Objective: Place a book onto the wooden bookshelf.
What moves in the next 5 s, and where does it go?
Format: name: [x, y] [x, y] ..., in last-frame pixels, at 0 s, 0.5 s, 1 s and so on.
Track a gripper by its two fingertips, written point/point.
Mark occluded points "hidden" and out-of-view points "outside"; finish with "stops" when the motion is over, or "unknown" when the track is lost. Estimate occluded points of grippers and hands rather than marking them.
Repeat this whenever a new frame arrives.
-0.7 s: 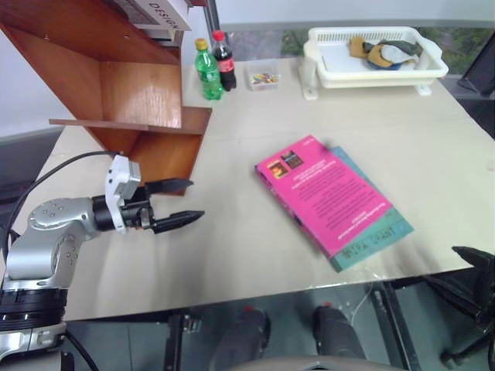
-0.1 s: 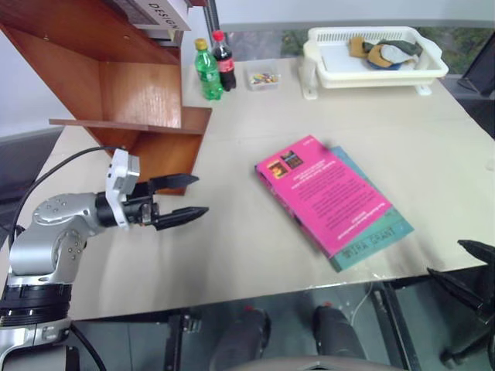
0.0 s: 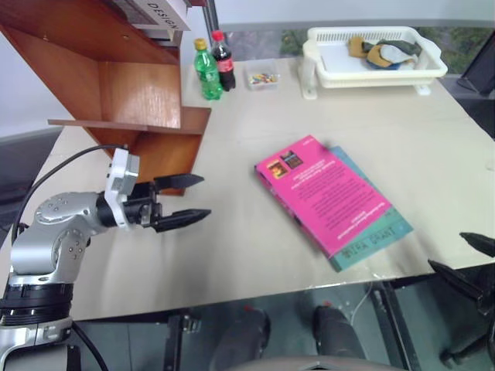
pink book: [322, 192] [322, 192] [322, 192] [324, 192] [324, 192] [325, 193] [330, 193] [327, 189] [315, 166] [309, 122] [256, 102]
left gripper: [204, 179]/[211, 211] [223, 193]/[227, 230] [237, 203]/[241, 241] [244, 200]/[256, 217] [265, 205]/[277, 201] [280, 205]/[292, 186] [288, 200]/[296, 182] [288, 194]/[291, 185] [274, 169]/[277, 166] [261, 124]/[267, 134] [209, 98]/[212, 109]
right gripper: [459, 233]/[428, 260] [428, 229]/[411, 246] [401, 220]/[392, 239] [388, 204]/[363, 255] [388, 209]/[363, 261] [389, 214]/[363, 266] [390, 215]/[364, 267] [390, 211]/[363, 263] [388, 205]/[362, 255] [384, 196]/[361, 247] [375, 182]/[359, 232]

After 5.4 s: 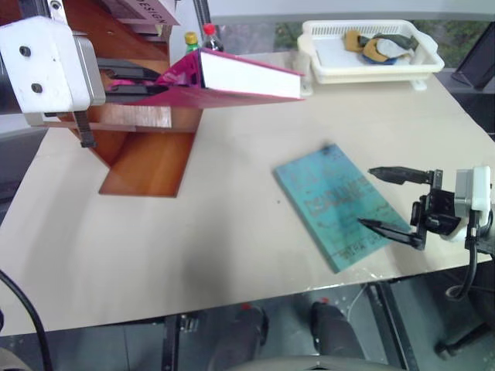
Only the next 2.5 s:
pink book: [214, 85] [169, 103] [122, 121] [118, 122] [111, 122] [104, 121]
left gripper: [167, 77]/[169, 89] [124, 94]/[123, 105] [79, 112]/[76, 121] [79, 108]/[87, 130] [76, 100]/[96, 138] [73, 92]/[105, 145]
right gripper: [368, 171]/[357, 220] [357, 161]/[348, 210] [345, 151]/[336, 200] [340, 134]/[330, 187] [338, 125]/[327, 178] [336, 115]/[324, 169]

